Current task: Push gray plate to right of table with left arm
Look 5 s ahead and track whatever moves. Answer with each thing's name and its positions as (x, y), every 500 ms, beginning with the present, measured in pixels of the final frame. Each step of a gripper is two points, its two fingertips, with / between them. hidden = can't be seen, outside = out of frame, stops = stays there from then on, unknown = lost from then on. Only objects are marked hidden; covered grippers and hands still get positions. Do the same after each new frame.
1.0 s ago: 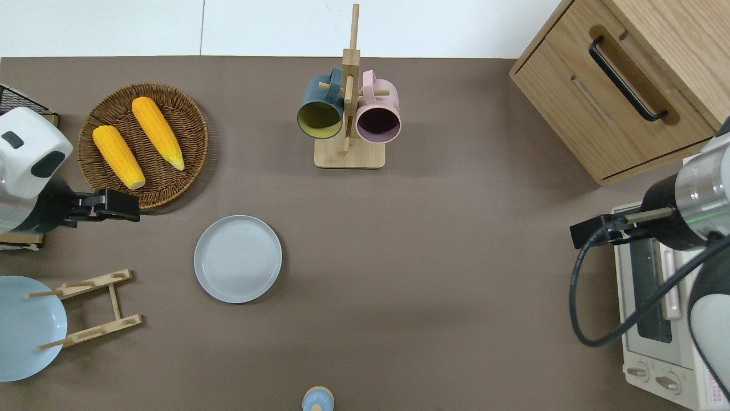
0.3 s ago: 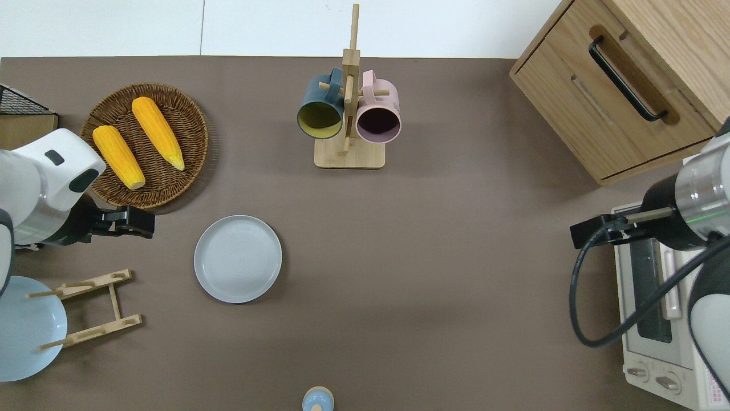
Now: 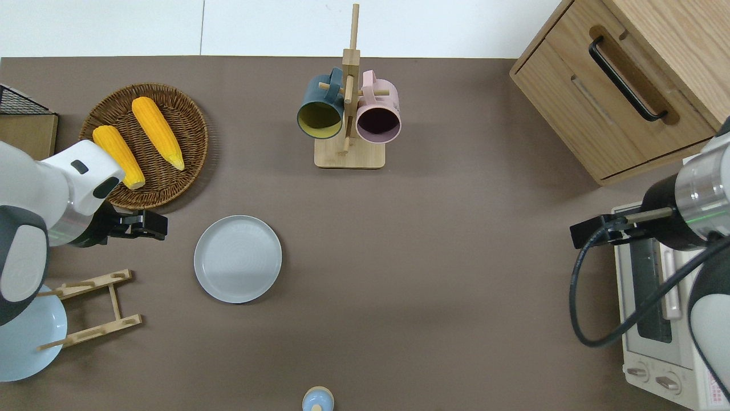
gray plate: (237, 259) (237, 259) (237, 259) (238, 259) (239, 259) (245, 258) (245, 256) (247, 254) (252, 251) (276, 245) (316, 244)
robot's left gripper: (168, 236)/(116, 241) (192, 238)/(147, 243) (204, 240)/(163, 246) (214, 246)/(174, 251) (222, 254)/(194, 257) (212, 255)/(203, 256) (208, 255)/(204, 255) (207, 254)/(205, 255) (213, 255)/(211, 255) (236, 254)/(234, 254) (274, 256)/(273, 256)

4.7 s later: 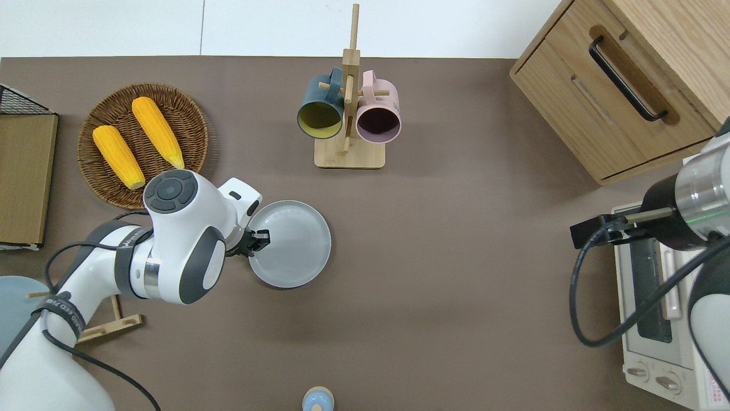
gray plate: (289, 243) (340, 245) (380, 251) (418, 258) (451, 268) (468, 276) stops
robot's left gripper: (251, 253)/(249, 254) (300, 258)/(299, 258) (342, 265)/(340, 265) (381, 273)/(380, 273) (415, 286)/(414, 287) (431, 295)/(430, 296) (438, 293)/(432, 296) (444, 284)/(412, 303) (420, 269)/(379, 285) (344, 241)/(293, 260) (261, 216)/(203, 238)

